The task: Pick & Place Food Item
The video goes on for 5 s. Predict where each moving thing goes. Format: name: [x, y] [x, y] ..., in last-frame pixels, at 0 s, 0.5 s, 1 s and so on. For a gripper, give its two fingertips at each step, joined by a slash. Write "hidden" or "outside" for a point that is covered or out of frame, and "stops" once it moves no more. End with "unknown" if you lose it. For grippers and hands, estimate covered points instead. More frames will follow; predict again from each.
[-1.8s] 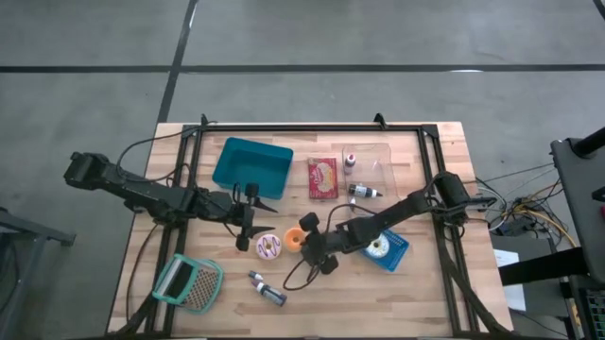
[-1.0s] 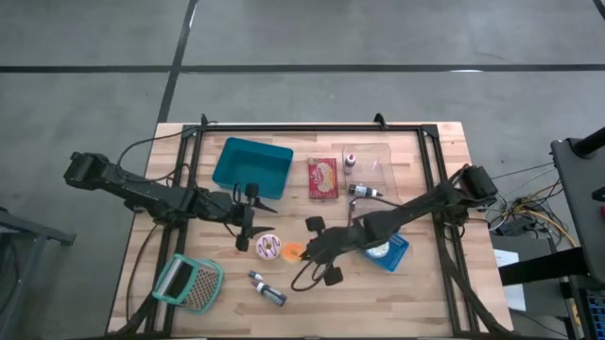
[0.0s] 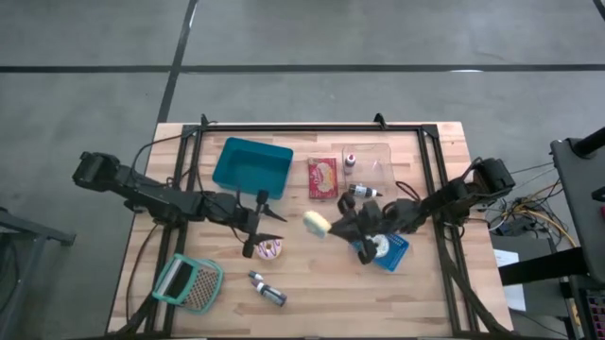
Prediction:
blue frosted toy donut: [317, 224] [326, 215] [324, 236] [324, 244] [323, 243] [323, 242] [323, 239] [329, 232] [337, 226] [341, 219] [345, 216]
robot's left gripper: [287, 222]/[283, 238] [291, 222]/[287, 238] [307, 228]/[301, 244] [322, 232]/[314, 247] [323, 240]/[320, 246] [321, 241]/[321, 242] [318, 240]/[318, 241] [327, 228]/[327, 229] [333, 225]/[333, 225] [338, 216]/[338, 217] [343, 217]/[343, 217]
robot's right gripper: [326, 230]/[326, 229] [334, 221]/[334, 221] [334, 240]/[334, 240] [333, 246]/[333, 246] [333, 245]/[333, 245] [331, 246]/[330, 245] [335, 248]/[335, 244] [350, 243]/[349, 235] [356, 216]/[356, 214] [359, 230]/[358, 231] [359, 227]/[357, 228]

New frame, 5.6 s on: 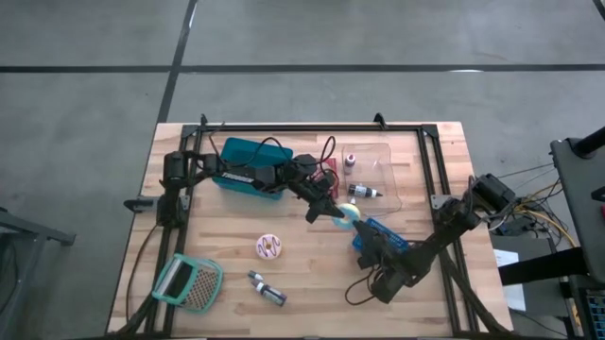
blue frosted toy donut: [346, 216] [346, 216] [349, 218] [349, 218] [349, 219] [347, 220] [346, 221] [346, 220] [347, 218] [348, 213] [358, 217]
robot's left gripper: [343, 217]/[343, 217] [344, 218]/[344, 218] [347, 218]/[347, 218] [346, 221]/[346, 221] [346, 221]/[346, 222] [343, 223]/[338, 227] [346, 211]/[334, 225] [345, 199]/[333, 217] [330, 184]/[316, 204] [290, 181]/[279, 203] [285, 187]/[277, 208]

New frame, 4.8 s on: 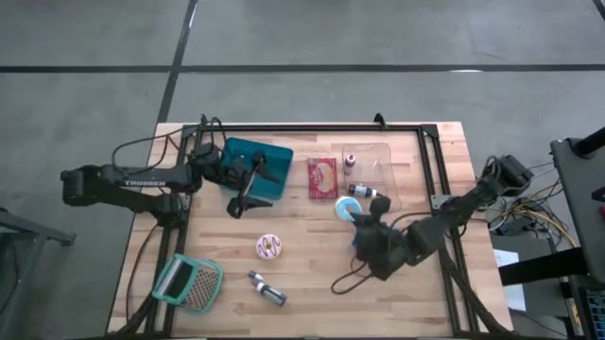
blue frosted toy donut: [348, 209] [374, 230] [375, 237] [375, 243] [375, 246] [375, 246] hidden hidden hidden [376, 248] [376, 248]
robot's left gripper: [283, 184]/[273, 206] [291, 186]/[283, 207] [292, 183]/[285, 205] [292, 182]/[285, 205] [292, 182]/[285, 204] [292, 185]/[285, 207] [295, 183]/[292, 203] [309, 187]/[306, 207] [295, 194]/[290, 215] [264, 195]/[260, 216] [258, 194]/[253, 216]
robot's right gripper: [350, 217]/[350, 217] [377, 236]/[377, 236] [379, 244]/[379, 244] [377, 254]/[377, 248] [377, 261]/[377, 248] [366, 256]/[366, 241] [356, 233]/[358, 219] [334, 252]/[333, 237] [336, 260]/[329, 245] [354, 244]/[349, 228] [375, 233]/[371, 217]

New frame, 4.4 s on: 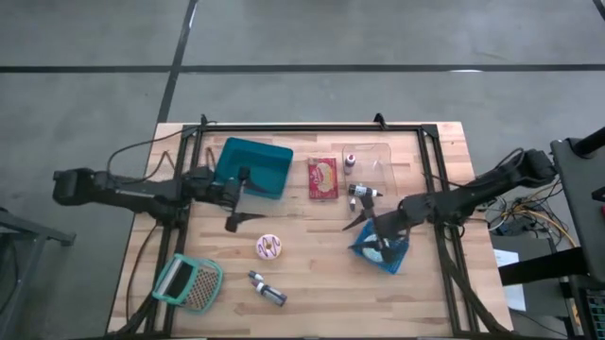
robot's left gripper: [271, 195]/[266, 217] [257, 194]/[253, 215] [258, 194]/[254, 215] [259, 190]/[257, 212] [284, 190]/[282, 211] [311, 192]/[308, 212] [316, 188]/[315, 207] [319, 187]/[317, 205] [323, 184]/[322, 201] [321, 190]/[320, 196] [319, 188]/[319, 188]
robot's right gripper: [347, 247]/[342, 231] [371, 236]/[366, 221] [380, 229]/[376, 213] [379, 229]/[375, 213] [379, 227]/[375, 212] [379, 227]/[375, 212] [377, 226]/[374, 211] stops

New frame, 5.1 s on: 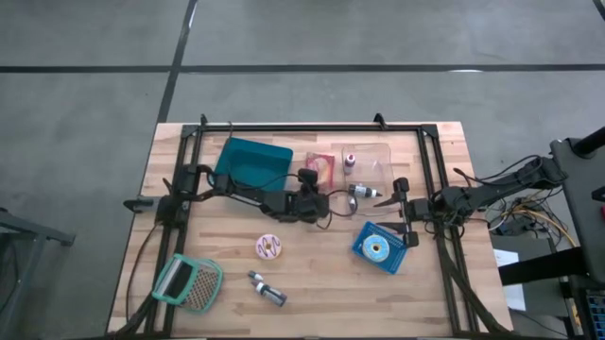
red food box: [319, 173] [317, 171] [306, 157] hidden hidden [252, 144] hidden hidden hidden [263, 168] [263, 170]
robot's left gripper: [318, 185]/[318, 185] [316, 165]/[316, 166] [307, 144]/[307, 144] [284, 129]/[284, 129] [258, 127]/[258, 127] [239, 133]/[239, 133] [236, 142]/[236, 142] [263, 157]/[263, 157] [270, 166]/[270, 166] [277, 169]/[278, 173] [286, 163]/[288, 180]

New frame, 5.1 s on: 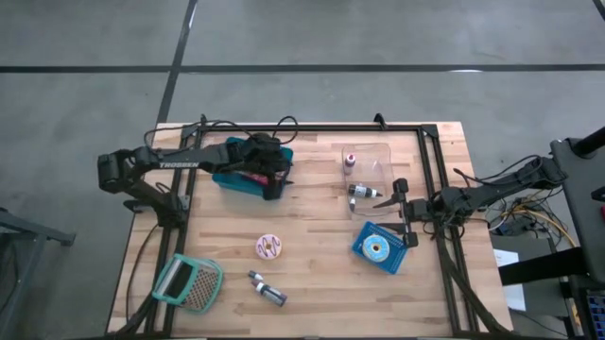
robot's left gripper: [292, 165]/[292, 182] [279, 178]/[277, 197] [264, 193]/[261, 212] [263, 195]/[260, 214] [263, 191]/[261, 210] [263, 191]/[261, 210] [263, 190]/[261, 210] stops
robot's right gripper: [375, 224]/[373, 209] [373, 224]/[370, 209] [366, 226]/[364, 211] [352, 232]/[350, 216] [329, 242]/[326, 227] [314, 236]/[312, 220] [303, 252]/[296, 232] [288, 258]/[280, 241] [282, 261]/[274, 243] [278, 263]/[269, 245] [276, 263]/[267, 246]

